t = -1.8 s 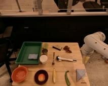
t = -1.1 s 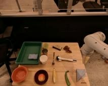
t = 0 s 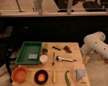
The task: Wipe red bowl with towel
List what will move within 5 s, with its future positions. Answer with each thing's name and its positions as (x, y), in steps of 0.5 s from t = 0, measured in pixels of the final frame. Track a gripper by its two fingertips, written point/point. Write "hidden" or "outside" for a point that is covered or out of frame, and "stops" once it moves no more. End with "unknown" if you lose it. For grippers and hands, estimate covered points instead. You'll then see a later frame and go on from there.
robot's right gripper: (83, 63)/(80, 50) (83, 63)/(80, 50) (83, 63)/(80, 50) (83, 63)/(80, 51) (83, 67)/(79, 54) (82, 70)/(78, 57) (83, 72)/(77, 60) (83, 74)/(78, 62) (83, 74)/(78, 62) (83, 75)/(77, 63) (83, 76)/(78, 64)

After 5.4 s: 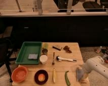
folded grey towel: (80, 74) (80, 75) (80, 75) (80, 74) (80, 73) (79, 72) (78, 72) (71, 70) (64, 69) (58, 68) (49, 68)
robot's right gripper: (83, 78)/(78, 65) (82, 76)/(79, 68) (81, 73)/(81, 72) (82, 73)/(81, 72) (81, 71)/(81, 70) (81, 71)/(81, 70) (79, 70)/(79, 69) (70, 67)/(69, 67) (65, 65)/(64, 64) (59, 64)/(58, 63) (49, 66)/(49, 65)

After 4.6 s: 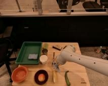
folded grey towel: (56, 67) (47, 69) (45, 69) (46, 69) (42, 67) (36, 67) (31, 67) (29, 68) (27, 68) (21, 70) (20, 73)
robot's right gripper: (57, 64)/(56, 63) (48, 66)/(47, 66) (46, 67)/(45, 66) (47, 66)/(46, 66) (42, 64)/(42, 64) (35, 63)/(34, 63) (28, 65)/(28, 65) (28, 65)/(27, 65) (26, 65)/(25, 65) (20, 68)/(19, 68) (18, 71)/(17, 71)

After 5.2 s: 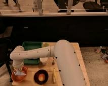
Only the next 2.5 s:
folded grey towel: (19, 74) (19, 74) (18, 76) (19, 78) (18, 77) (18, 76)
robot's right gripper: (17, 72)/(17, 72) (17, 72)/(16, 72) (15, 75)/(14, 75) (18, 77)/(17, 77) (20, 74)/(19, 74) (17, 74)/(16, 74)

